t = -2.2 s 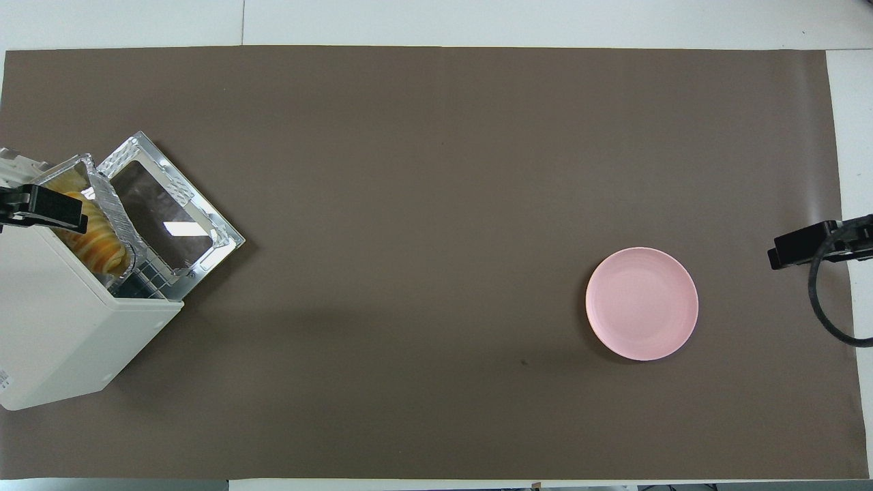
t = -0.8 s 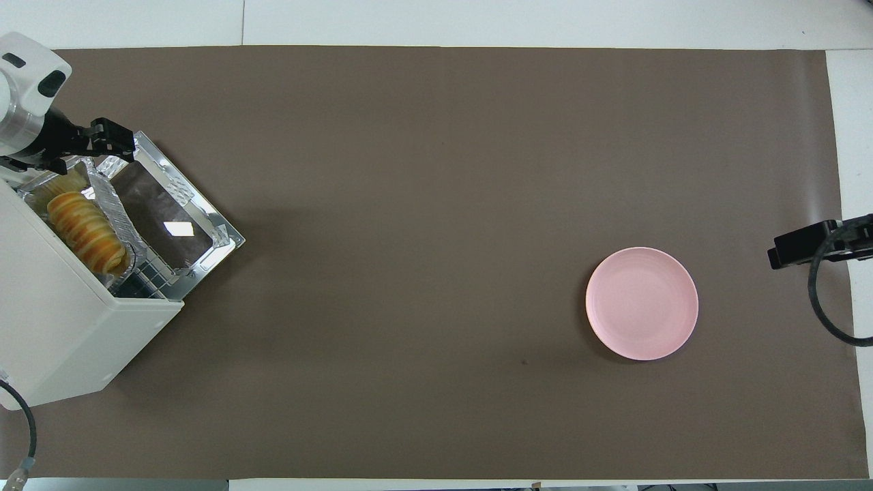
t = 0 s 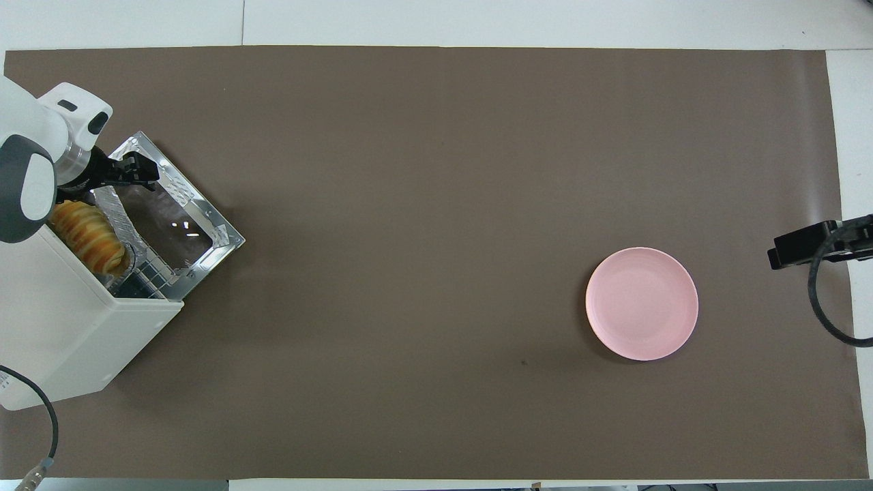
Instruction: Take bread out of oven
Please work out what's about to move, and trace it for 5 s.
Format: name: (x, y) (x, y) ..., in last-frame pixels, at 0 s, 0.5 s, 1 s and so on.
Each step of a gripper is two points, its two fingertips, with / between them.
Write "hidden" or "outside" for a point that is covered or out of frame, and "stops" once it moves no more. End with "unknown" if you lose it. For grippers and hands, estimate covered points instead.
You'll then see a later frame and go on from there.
foil tray: (85, 222) (90, 226) (113, 206) (270, 196) (391, 231) (413, 235) stops
golden ridged bread: (86, 232) (93, 236) (112, 211) (274, 193) (394, 229) (412, 233) stops
robot's left gripper: (146, 183)/(90, 197) (148, 197)/(108, 208) (140, 179)/(139, 180) (305, 169)/(304, 170) (431, 210)/(429, 210) (445, 213)/(433, 214) (453, 187)/(403, 195) (234, 151)/(172, 169) (125, 235)/(49, 247) (109, 250)/(33, 262) (114, 235)/(39, 244)
robot's right gripper: (857, 251)/(777, 259) (857, 251)/(777, 259) (857, 251)/(777, 259) (857, 251)/(777, 259) (857, 251)/(777, 259) (857, 251)/(777, 259) (844, 249)/(765, 258) (664, 237)/(594, 244) (498, 245)/(444, 248) (486, 217)/(436, 217) (478, 221)/(434, 222)

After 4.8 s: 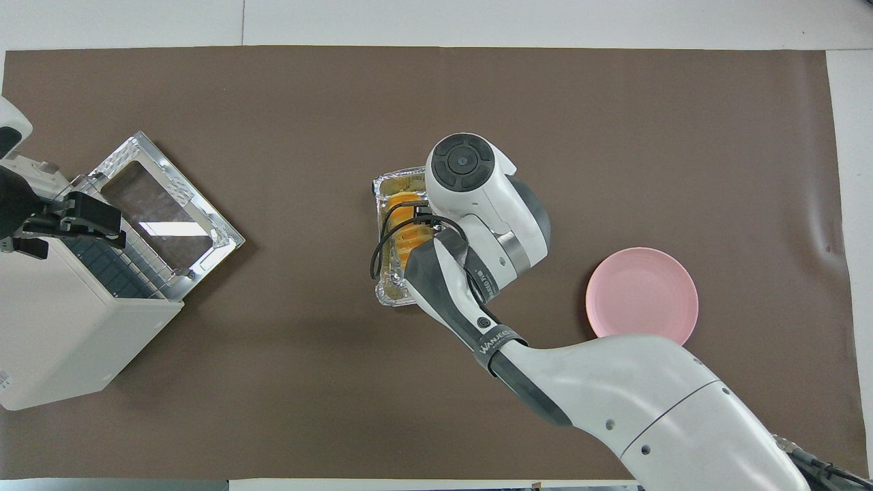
foil tray: (413, 235) (417, 237) (463, 205) (555, 171) (606, 155) stops
golden ridged bread: (412, 233) (415, 233) (465, 205) (549, 170) (598, 154) (602, 152) (603, 151) (603, 151) (603, 152) (609, 160) (635, 187)
robot's right gripper: (481, 219)/(434, 220) (464, 220)/(443, 221) (499, 175)/(498, 175) (593, 132)/(592, 132) (634, 122)/(633, 122) (641, 123)/(614, 128) (626, 121)/(579, 131) (625, 130)/(578, 141) (612, 137)/(580, 144) (611, 143)/(604, 144) (639, 173)/(633, 174)

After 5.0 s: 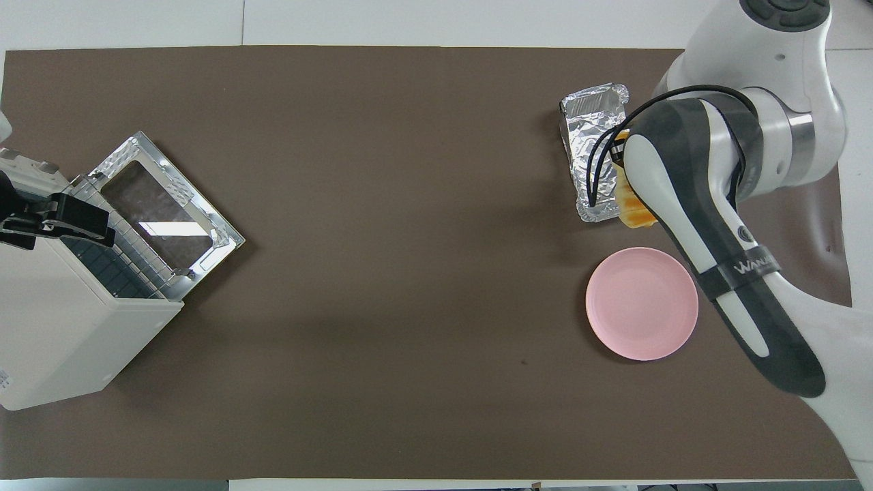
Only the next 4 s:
golden ridged bread: (634, 179) (643, 276) (639, 316) (636, 323) (638, 318) (633, 314) stops
robot's right gripper: (637, 167)/(631, 168) (648, 264)/(642, 265) (641, 312)/(636, 312) (638, 314)/(634, 315) (641, 310)/(630, 312) (665, 298)/(616, 307) (723, 252)/(663, 268) (835, 220)/(757, 238) outside/(793, 269)

